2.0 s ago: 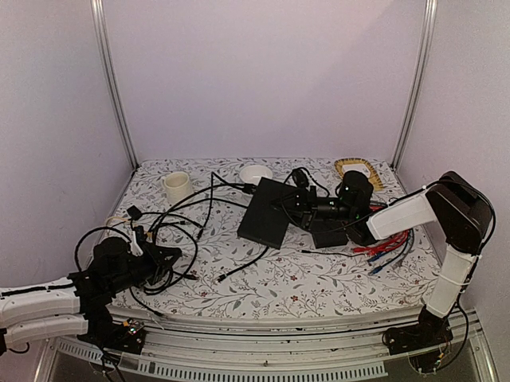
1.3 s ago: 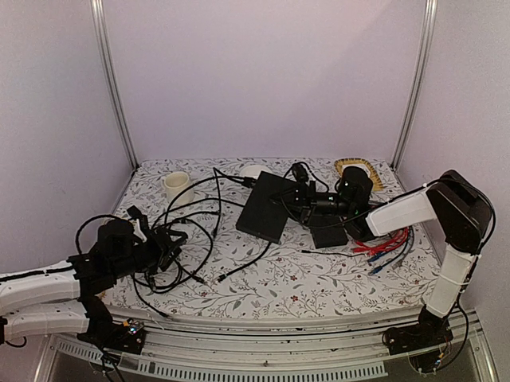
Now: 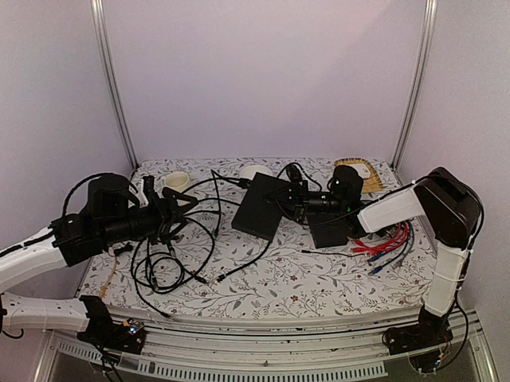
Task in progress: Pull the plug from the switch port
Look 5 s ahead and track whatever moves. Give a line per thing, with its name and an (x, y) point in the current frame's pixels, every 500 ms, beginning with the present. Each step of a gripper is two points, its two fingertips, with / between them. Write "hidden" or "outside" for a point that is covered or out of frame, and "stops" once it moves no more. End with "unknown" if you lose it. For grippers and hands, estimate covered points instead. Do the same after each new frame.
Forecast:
black network switch: (261, 206) (262, 208) (262, 209) (261, 210) (259, 212) (258, 213) stops
robot's left gripper: (188, 221)/(198, 202) (212, 217)/(222, 203) (222, 212)/(232, 201) (228, 209)/(237, 198) (230, 205)/(237, 195) (234, 204)/(240, 196) (236, 200)/(240, 192) stops
robot's right gripper: (266, 197)/(266, 202) (267, 199)/(267, 204) (268, 199)/(267, 205) (266, 200)/(265, 206) (263, 203)/(263, 209) (262, 204)/(261, 210) stops

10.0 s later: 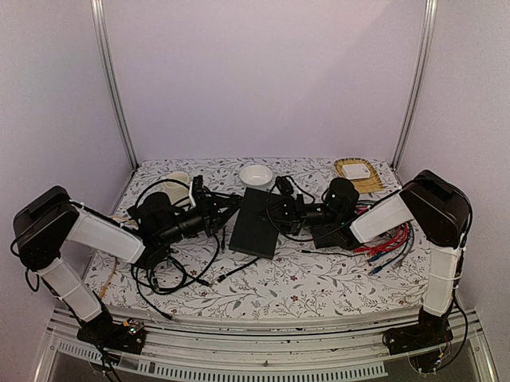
black network switch: (256, 223) (256, 224) (257, 226) (258, 226) (259, 226) (259, 227) (261, 229) (263, 230) (270, 216) (269, 215) (265, 217)
black ethernet cable: (207, 219) (207, 219) (207, 219) (208, 220) (208, 220) (208, 220) (209, 221) (211, 221) (218, 214) stops
black ethernet cable: (190, 239) (190, 239) (190, 239) (190, 239) (190, 240) (191, 240) (191, 240) (193, 241) (200, 236) stops
robot's right gripper: (261, 213)/(260, 218) (262, 214)/(261, 219) (262, 216)/(261, 221) (263, 215)/(262, 220) (264, 216)/(264, 221) (265, 216)/(264, 221) (266, 217)/(266, 222) (267, 219)/(267, 224) (279, 202)/(279, 207) (273, 206)/(272, 211) (269, 209)/(269, 214)

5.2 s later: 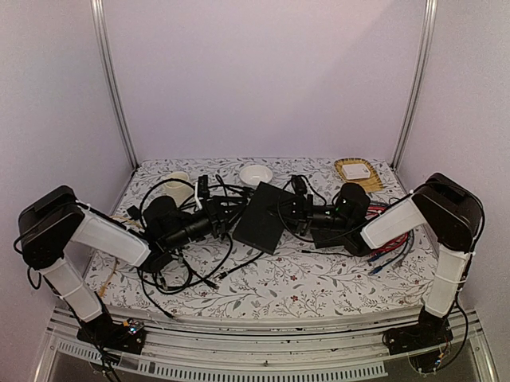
black network switch: (264, 217) (261, 220) (258, 223) (256, 223) (255, 223) (254, 224) (258, 222) (265, 214) (268, 213) (267, 215) (265, 217)
black ethernet cable: (214, 215) (212, 217) (210, 218) (209, 218) (208, 218) (208, 218) (204, 222) (197, 226) (184, 236) (178, 243) (175, 247)
robot's left gripper: (245, 207)/(246, 200) (242, 205)/(243, 198) (242, 204)/(243, 198) (242, 202)/(242, 198) (240, 200)/(240, 199) (239, 201)/(239, 200) (232, 198)/(232, 197) (227, 208)/(227, 206) (193, 230)/(194, 229) (174, 252)/(177, 246) (165, 246)/(169, 232)

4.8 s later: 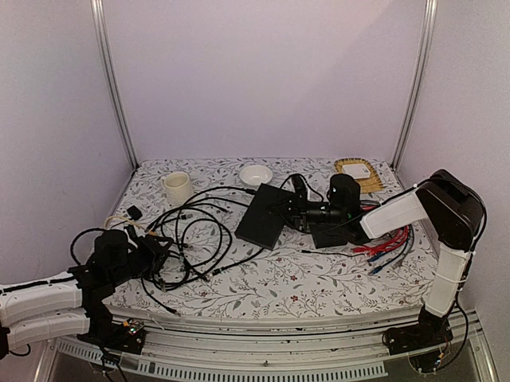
black network switch: (265, 216) (265, 218) (257, 210) (248, 212) (242, 214) (240, 216) (238, 219) stops
robot's left gripper: (169, 251)/(172, 240) (160, 228)/(163, 213) (183, 211)/(188, 198) (215, 201)/(218, 190) (221, 198)/(221, 189) (221, 196)/(221, 187) (221, 195)/(221, 188) (222, 197)/(222, 191) stops
robot's right gripper: (268, 208)/(270, 213) (267, 211)/(269, 216) (257, 200)/(259, 204) (248, 205)/(250, 209) (244, 207)/(246, 211) (242, 209)/(243, 213) (240, 211)/(241, 216) stops

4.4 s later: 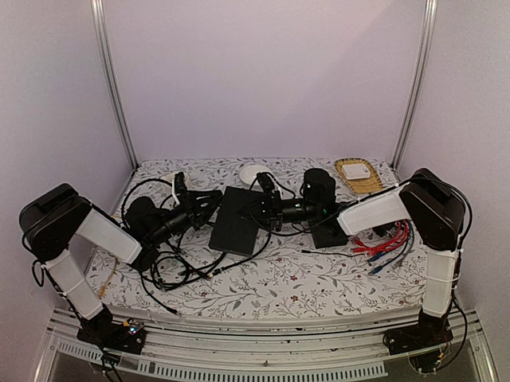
black network switch: (237, 220) (236, 221) (236, 223) (236, 224) (238, 234) (257, 233) (274, 231) (280, 237) (285, 241) (275, 237) (259, 236)
black ethernet cable: (191, 240) (191, 240) (191, 240) (190, 240) (191, 244) (188, 246) (186, 250) stops
robot's left gripper: (221, 197)/(221, 193) (221, 197)/(221, 194) (222, 196)/(222, 195) (219, 198)/(219, 197) (219, 207)/(219, 206) (191, 187)/(191, 185) (189, 209)/(190, 207) (179, 238)/(190, 224) (177, 229)/(188, 215) (189, 229)/(199, 218) (194, 230)/(204, 219)
robot's right gripper: (239, 214)/(240, 218) (238, 214)/(239, 218) (238, 213)/(239, 218) (238, 216)/(239, 220) (242, 226)/(243, 230) (261, 225)/(263, 229) (274, 225)/(277, 230) (281, 229)/(284, 234) (285, 235)/(289, 239) (277, 230)/(280, 235) (259, 233)/(262, 238)

